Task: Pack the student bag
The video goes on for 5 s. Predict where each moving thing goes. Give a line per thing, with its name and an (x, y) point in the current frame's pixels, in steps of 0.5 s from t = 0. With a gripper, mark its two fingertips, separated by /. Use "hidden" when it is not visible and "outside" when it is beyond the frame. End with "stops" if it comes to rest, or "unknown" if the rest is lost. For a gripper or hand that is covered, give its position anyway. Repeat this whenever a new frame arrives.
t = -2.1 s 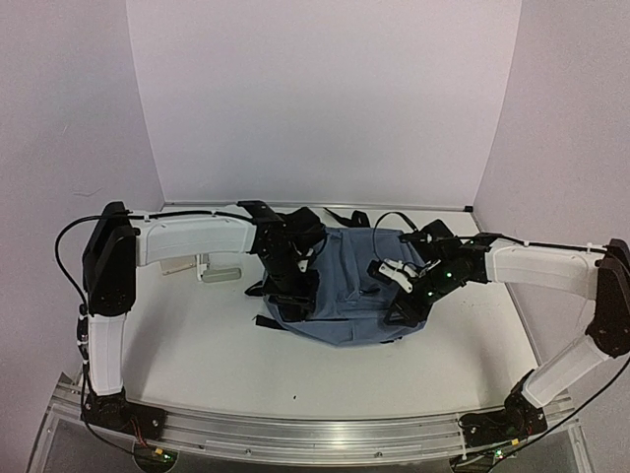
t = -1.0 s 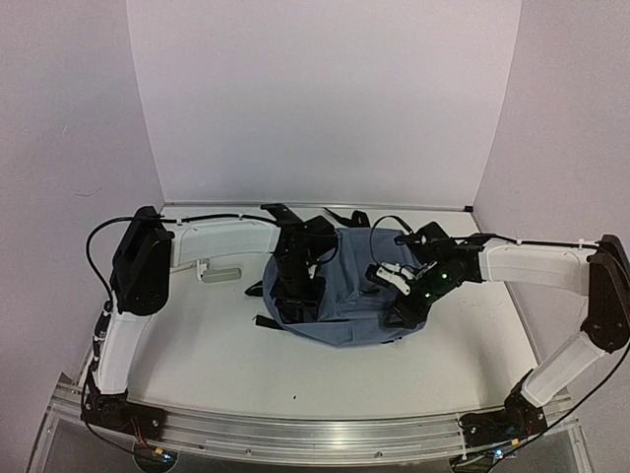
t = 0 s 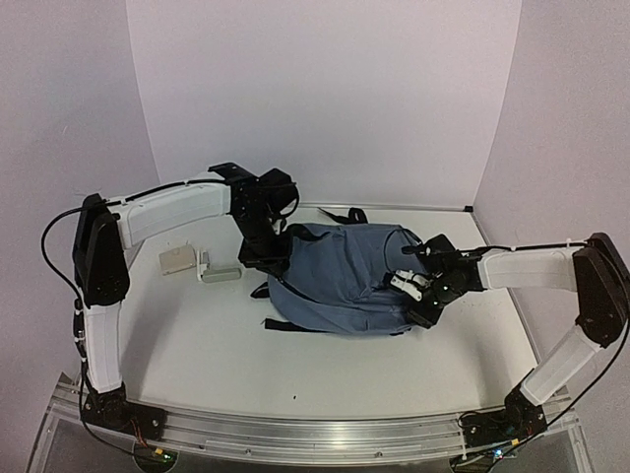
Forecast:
blue backpack: (348, 279) (351, 281) (352, 282) (352, 281) (348, 279) (348, 279) (352, 284) (354, 285) (357, 286) stops
robot's left gripper: (280, 277)/(281, 277) (296, 275)/(297, 275) (295, 278)/(295, 278) (288, 280)/(289, 280) (274, 260)/(274, 260) (274, 261)/(274, 260) (279, 257)/(279, 257) (280, 260)/(280, 260) (292, 273)/(293, 272) (306, 275)/(307, 275) (301, 270)/(301, 270)
robot's right gripper: (409, 320)/(418, 302) (361, 282)/(371, 261) (301, 298)/(312, 282) (298, 300)/(299, 300) (320, 335)/(328, 319) (275, 292)/(287, 278) (301, 300)/(301, 300) (340, 334)/(340, 333) (377, 328)/(377, 303) (334, 306)/(343, 272) (310, 305)/(315, 296)

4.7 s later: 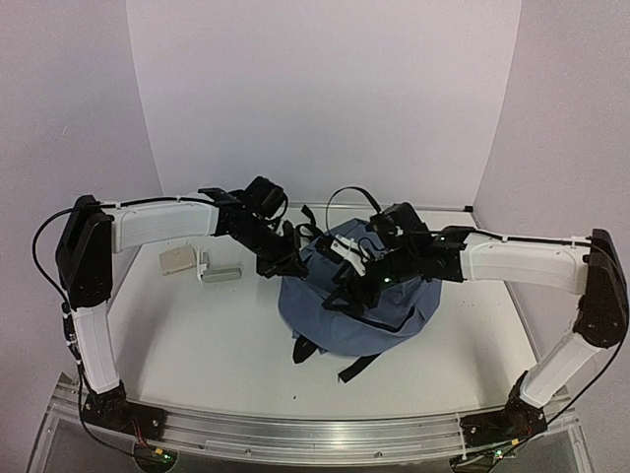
blue backpack: (358, 289) (361, 289) (364, 291) (368, 292) (371, 293) (374, 295) (377, 298) (377, 299) (370, 289) (368, 286) (360, 281)
robot's left gripper: (306, 274)/(307, 274) (292, 264)/(292, 264) (303, 269)/(304, 268) (315, 270)/(316, 269) (319, 272)/(320, 271) (318, 273)/(318, 272) (316, 275)/(316, 274) (314, 266)/(315, 265) (288, 235)/(300, 227) (277, 271)/(305, 256) (313, 311)/(323, 305)
robot's right gripper: (324, 306)/(333, 282) (321, 301)/(321, 301) (386, 322)/(387, 309) (334, 299)/(342, 276) (319, 297)/(325, 286) (329, 295)/(329, 295) (333, 308)/(333, 308) (334, 320)/(334, 320) (302, 305)/(310, 282) (354, 207)/(378, 191) (390, 243)/(409, 241)

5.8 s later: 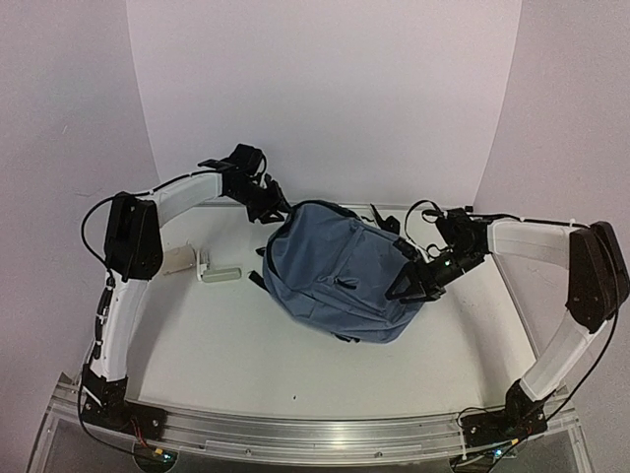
robot's left gripper: (284, 220)/(293, 213) (260, 278)/(278, 265) (280, 288)/(292, 279) (277, 280)/(288, 271) (283, 291)/(297, 279) (290, 293)/(300, 285) (291, 289)/(292, 289) (275, 290)/(275, 289) stops
robot's right gripper: (388, 295)/(401, 300) (376, 229)/(393, 226) (382, 272)/(394, 272) (382, 287)/(394, 281) (341, 285)/(352, 274) (342, 289)/(346, 285) (352, 274)/(352, 274) (405, 228)/(405, 228) (362, 261)/(370, 252) (339, 275)/(349, 262) (344, 270)/(344, 270)

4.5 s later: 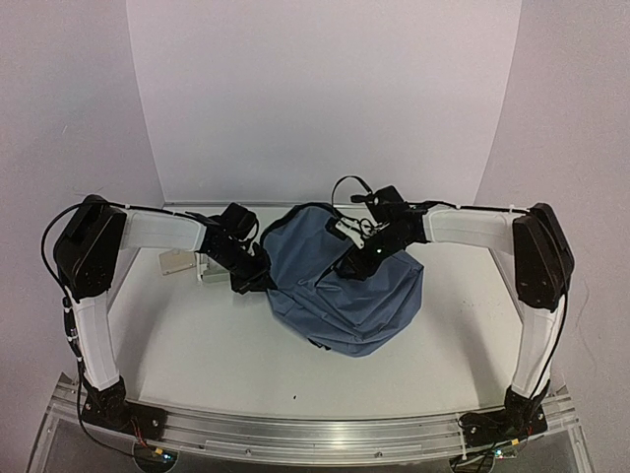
white stapler: (203, 264) (203, 264) (203, 264) (203, 264) (203, 264) (203, 264) (203, 264) (208, 266) (217, 268) (223, 269) (229, 269)
pale green case: (222, 275) (222, 275) (222, 275) (222, 275) (222, 275) (222, 275) (222, 275) (225, 276) (231, 276) (235, 274) (239, 271)
robot's left gripper: (275, 290)/(275, 290) (274, 290)/(275, 290) (274, 288)/(275, 287) (304, 300)/(304, 300) (283, 279)/(305, 272) (193, 245)/(225, 229) (185, 276)/(216, 267) (203, 265)/(230, 260) (212, 275)/(236, 272) (220, 280)/(238, 285) (223, 273)/(245, 275)
robot's right gripper: (339, 275)/(348, 262) (345, 269)/(345, 269) (374, 235)/(374, 235) (374, 231)/(374, 231) (379, 212)/(398, 204) (397, 251)/(419, 242) (405, 250)/(427, 239) (411, 254)/(432, 242) (411, 249)/(432, 236) (409, 249)/(429, 237) (409, 257)/(429, 245)

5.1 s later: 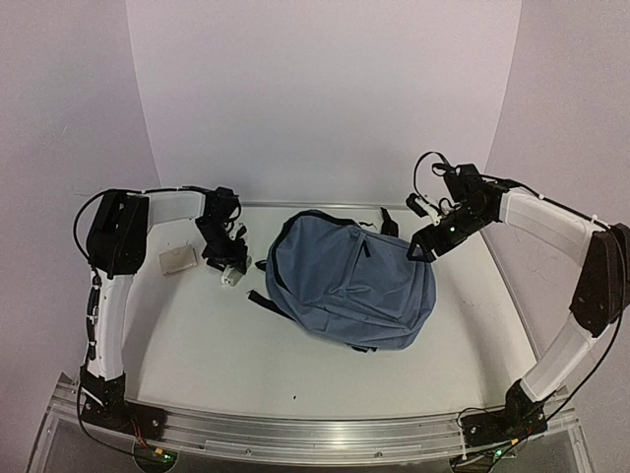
blue backpack: (350, 280) (350, 280) (350, 280) (349, 280) (347, 284) (365, 287) stops
white stapler: (230, 269) (227, 263) (242, 231) (243, 231) (241, 231) (243, 231) (247, 227) (256, 230) (279, 237) (334, 250) (366, 268)
pale green case: (240, 271) (234, 265) (251, 229) (250, 229) (249, 229) (252, 229) (256, 225) (265, 228) (288, 235) (344, 247) (375, 265)
robot's left gripper: (228, 272)/(245, 273) (226, 261)/(237, 261) (244, 232)/(256, 230) (243, 232)/(256, 229) (240, 232)/(253, 230) (245, 231)/(257, 229) (248, 227)/(261, 225) (255, 232)/(268, 230) (279, 234)/(291, 233) (348, 253)/(358, 249) (369, 273)/(378, 269)
robot's right gripper: (409, 256)/(429, 245) (406, 257)/(424, 248) (378, 253)/(393, 251) (347, 270)/(369, 266) (339, 286)/(354, 278) (389, 289)/(399, 283) (372, 263)/(391, 258) (371, 277)/(381, 274) (393, 260)/(393, 260) (395, 254)/(395, 254) (393, 253)/(393, 253)

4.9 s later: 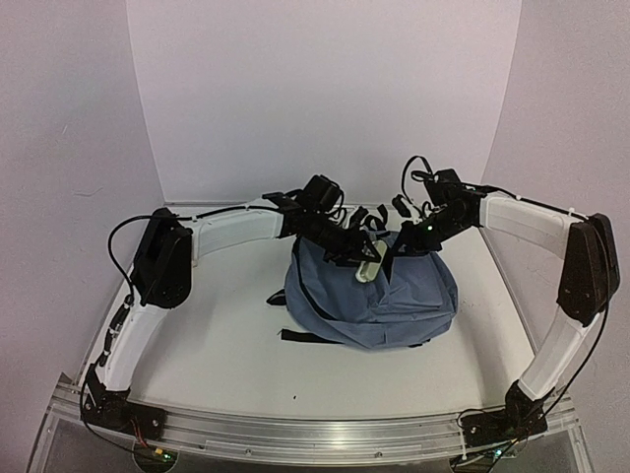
white stapler: (366, 263) (367, 276) (369, 275) (371, 273) hidden hidden hidden hidden hidden hidden hidden
pale green case: (375, 260) (375, 275) (378, 276) (380, 278) (384, 278) (388, 279) (391, 279) (390, 277) hidden hidden hidden
robot's left gripper: (369, 265)/(378, 260) (369, 277)/(379, 274) (373, 275)/(386, 270) (362, 279)/(383, 271) (346, 288)/(361, 286) (369, 287)/(371, 286) (384, 272)/(387, 271) (365, 277)/(372, 276) (383, 279)/(392, 277) (263, 226)/(293, 208) (156, 257)/(185, 237)
robot's right gripper: (393, 253)/(393, 253) (394, 258)/(394, 258) (392, 260)/(392, 260) (392, 260)/(392, 260) (393, 264)/(393, 264) (393, 266)/(393, 266) (392, 268)/(392, 268) (392, 256)/(392, 256) (387, 258)/(387, 258) (375, 263)/(375, 263) (375, 261)/(375, 261)

